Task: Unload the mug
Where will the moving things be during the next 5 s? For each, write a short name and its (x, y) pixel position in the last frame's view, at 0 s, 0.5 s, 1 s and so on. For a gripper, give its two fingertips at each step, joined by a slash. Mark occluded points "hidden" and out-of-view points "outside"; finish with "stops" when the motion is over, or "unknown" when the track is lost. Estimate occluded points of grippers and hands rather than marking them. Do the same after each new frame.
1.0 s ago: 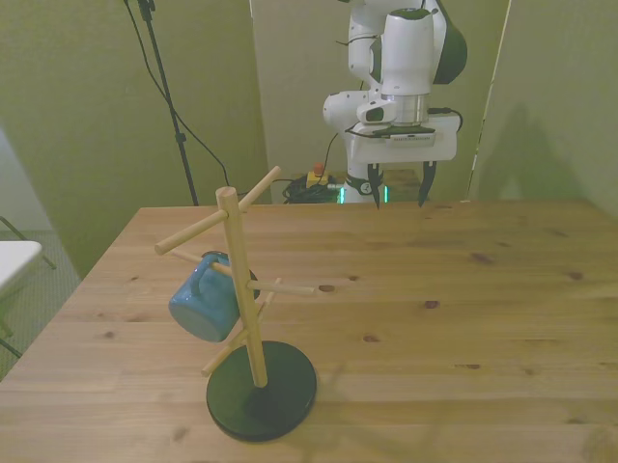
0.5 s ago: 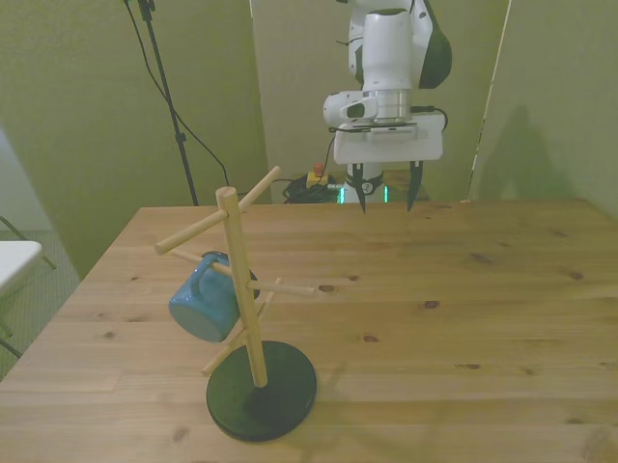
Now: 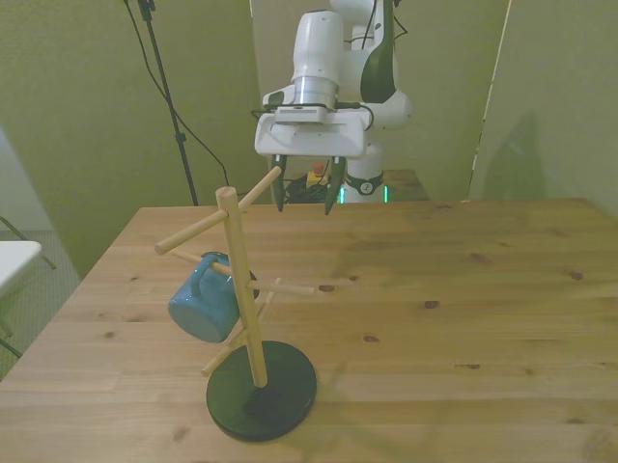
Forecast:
blue mug: (212, 297) (212, 297) (212, 297) (212, 297) (212, 297) (212, 297) (209, 299) (207, 299) (197, 308) (213, 290) (189, 279)
wooden mug tree with dark base: (244, 311) (244, 311) (244, 311) (244, 311) (244, 311) (244, 311) (244, 311) (244, 311) (238, 318) (241, 318) (233, 315)
gripper: (286, 207)/(328, 211) (255, 222)/(302, 223) (193, 232)/(236, 235) (168, 267)/(211, 274) (170, 271)/(216, 279) (168, 277)/(215, 286) (172, 276)/(205, 283) (183, 278)/(198, 281) (196, 282)/(196, 282) (205, 251)/(205, 251) (182, 243)/(182, 243)

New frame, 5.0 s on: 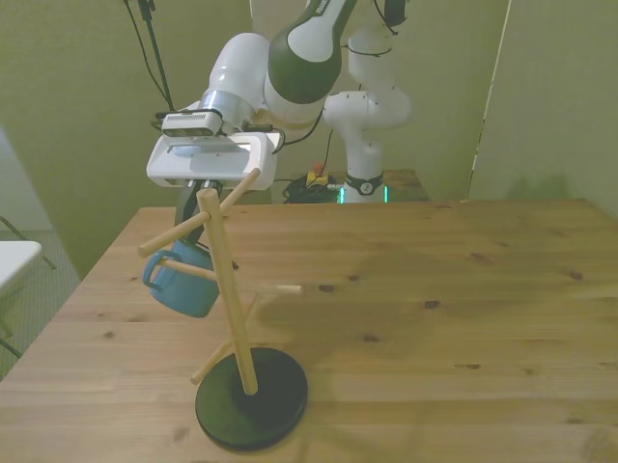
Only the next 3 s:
blue mug: (189, 279) (237, 269) (285, 259) (330, 251) (374, 244) stops
gripper: (182, 243)/(182, 243) (186, 234)/(187, 234) (258, 221)/(259, 221) (327, 234)/(327, 234) (355, 228)/(355, 228) (356, 235)/(356, 235) (349, 237)/(353, 236)

